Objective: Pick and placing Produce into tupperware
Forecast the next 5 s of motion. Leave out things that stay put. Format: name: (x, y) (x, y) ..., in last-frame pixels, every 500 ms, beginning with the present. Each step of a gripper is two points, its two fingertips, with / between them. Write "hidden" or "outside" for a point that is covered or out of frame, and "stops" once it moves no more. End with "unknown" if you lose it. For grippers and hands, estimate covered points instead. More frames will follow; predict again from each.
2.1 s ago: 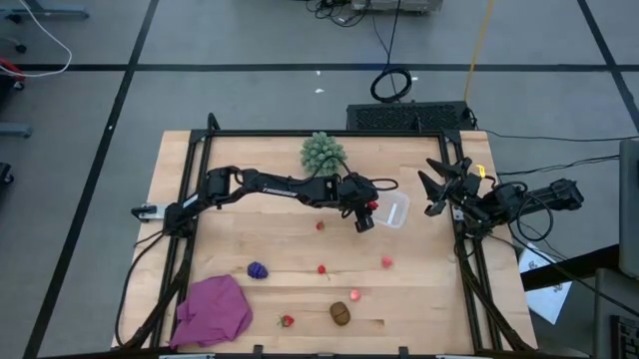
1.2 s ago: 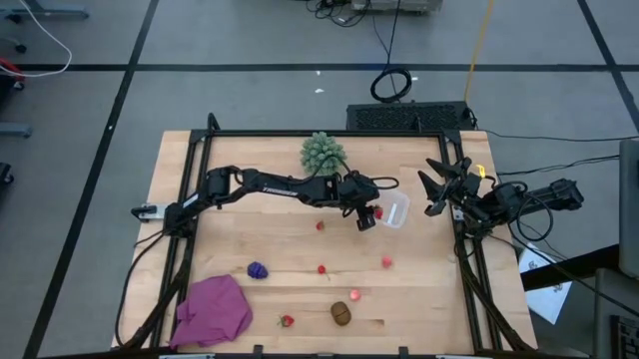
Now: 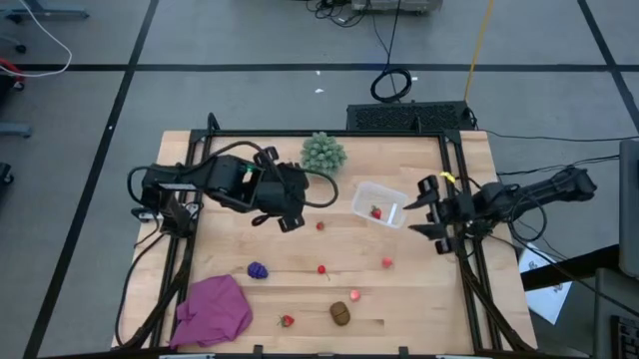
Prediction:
robot's left gripper: (295, 176)/(301, 191) (291, 174)/(297, 189) (285, 180)/(291, 195) stops
robot's right gripper: (408, 227)/(403, 210) (368, 286)/(360, 271) (374, 354)/(364, 338) (351, 338)/(343, 320) (330, 322)/(331, 307) (335, 322)/(339, 312) (334, 323)/(337, 311) (335, 322)/(340, 313) (334, 325)/(343, 313) (332, 337)/(343, 322) (332, 328)/(342, 313)

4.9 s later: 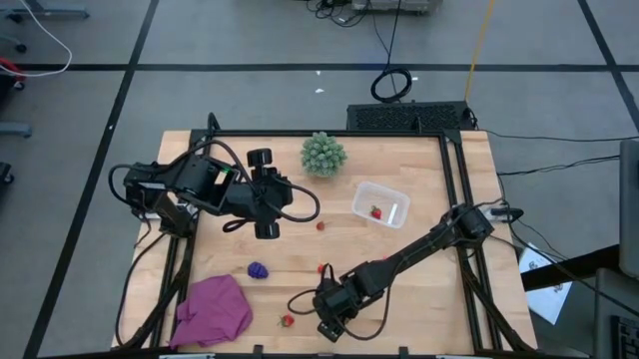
brown kiwi: hidden hidden (321, 318) (321, 319) hidden (323, 322) hidden hidden hidden hidden (335, 314)
robot's left gripper: (288, 182)/(290, 198) (288, 182)/(290, 198) (288, 182)/(290, 198) (288, 184)/(290, 201) (283, 216)/(282, 232) stops
robot's right gripper: (332, 329)/(343, 315) (334, 326)/(345, 312) (337, 322)/(348, 308) (324, 325)/(334, 311) (324, 321)/(332, 306) (325, 320)/(334, 305) (319, 322)/(327, 307) stops

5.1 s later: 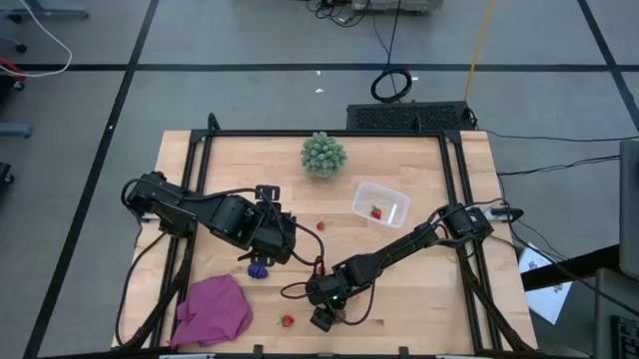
brown kiwi: (335, 314) (340, 312) (345, 300) (346, 282) (346, 281) (349, 284) (345, 281) hidden hidden hidden hidden
small pink peach: (354, 295) (354, 295) (357, 289) (376, 276) (378, 286) (379, 288) (379, 287) hidden hidden hidden hidden
robot's right gripper: (322, 321)/(330, 308) (326, 321)/(331, 308) (335, 308)/(341, 295) (328, 286)/(334, 273) (334, 274)/(340, 260) (356, 274)/(356, 258) (353, 271)/(347, 256) (352, 288)/(341, 275) (358, 285)/(346, 275) (356, 289)/(344, 278) (354, 290)/(342, 279)

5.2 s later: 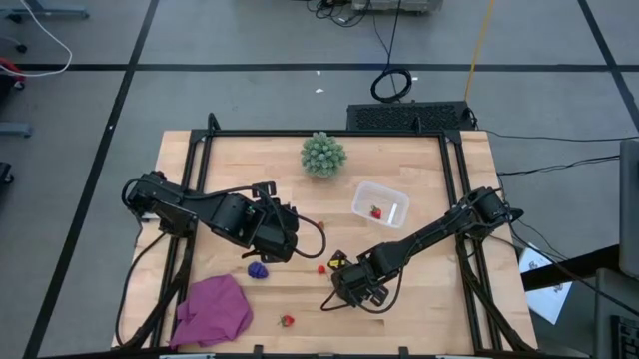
robot's right gripper: (353, 289)/(342, 280) (353, 289)/(342, 280) (349, 288)/(339, 277) (346, 283)/(337, 272) (346, 286)/(337, 275) (339, 288)/(331, 277) (339, 290)/(331, 277) (339, 294)/(331, 282) (334, 298)/(326, 285) (333, 302)/(323, 285) (338, 300)/(325, 281)

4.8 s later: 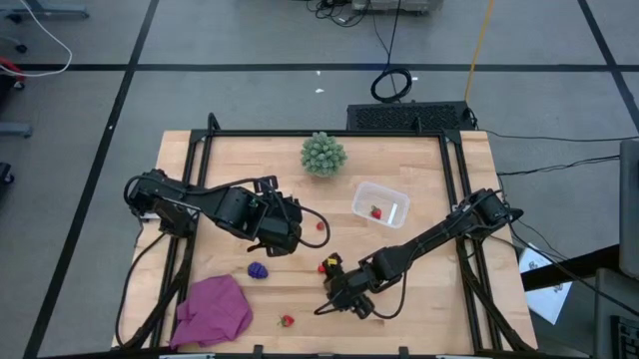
robot's right gripper: (338, 301)/(325, 282) (336, 295)/(324, 275) (340, 294)/(328, 274) (337, 291)/(327, 273) (335, 288)/(328, 274) (338, 285)/(331, 270) (355, 241)/(352, 224) (375, 207)/(376, 190) (387, 210)/(389, 195) (385, 219)/(387, 205) (384, 219)/(387, 204)

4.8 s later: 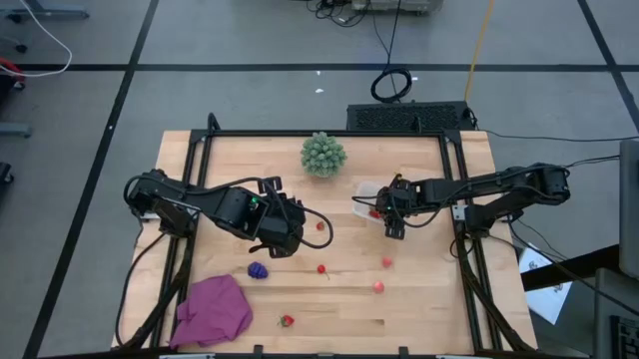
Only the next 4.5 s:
robot's left gripper: (291, 205)/(294, 220) (291, 205)/(294, 220) (292, 205)/(294, 220) (295, 215)/(298, 229) (257, 235)/(263, 246) (248, 251)/(257, 261) (246, 251)/(254, 261) (256, 241)/(264, 258) (255, 242)/(263, 266) (252, 254)/(253, 280)
robot's right gripper: (384, 219)/(387, 205) (384, 215)/(388, 197) (375, 219)/(377, 200) (358, 238)/(357, 215) (362, 260)/(359, 237) (363, 262)/(359, 238) (365, 267)/(360, 244) (364, 269)/(361, 246) (360, 271)/(357, 248) (347, 272)/(346, 250)

